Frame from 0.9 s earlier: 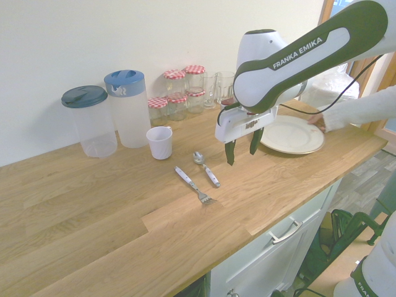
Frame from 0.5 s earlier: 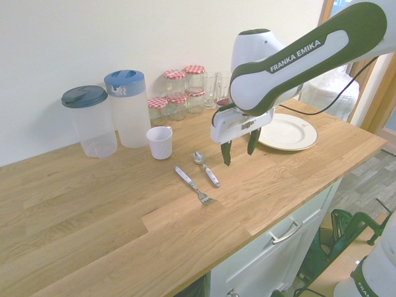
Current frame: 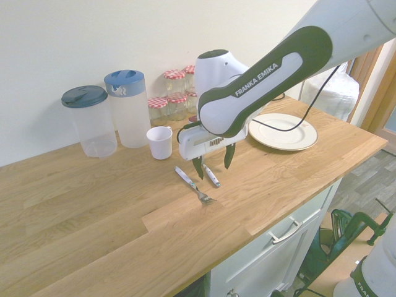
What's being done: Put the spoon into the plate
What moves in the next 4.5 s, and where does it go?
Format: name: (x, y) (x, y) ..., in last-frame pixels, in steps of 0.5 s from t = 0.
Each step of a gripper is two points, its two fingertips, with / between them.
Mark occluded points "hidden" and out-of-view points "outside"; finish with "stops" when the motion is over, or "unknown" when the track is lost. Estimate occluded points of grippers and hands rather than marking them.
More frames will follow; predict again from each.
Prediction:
white-handled spoon: (206, 169) (206, 169) (206, 169) (206, 169) (209, 168) (233, 152) (258, 136) (278, 123) stops
gripper: (226, 166)/(203, 175) (223, 167)/(200, 176) (221, 168)/(202, 176) (215, 173)/(206, 176) (213, 171)/(211, 172) (243, 126)/(242, 126) (273, 125)/(272, 126) (286, 127)/(285, 128) (283, 129)/(282, 129) (283, 129)/(282, 129)

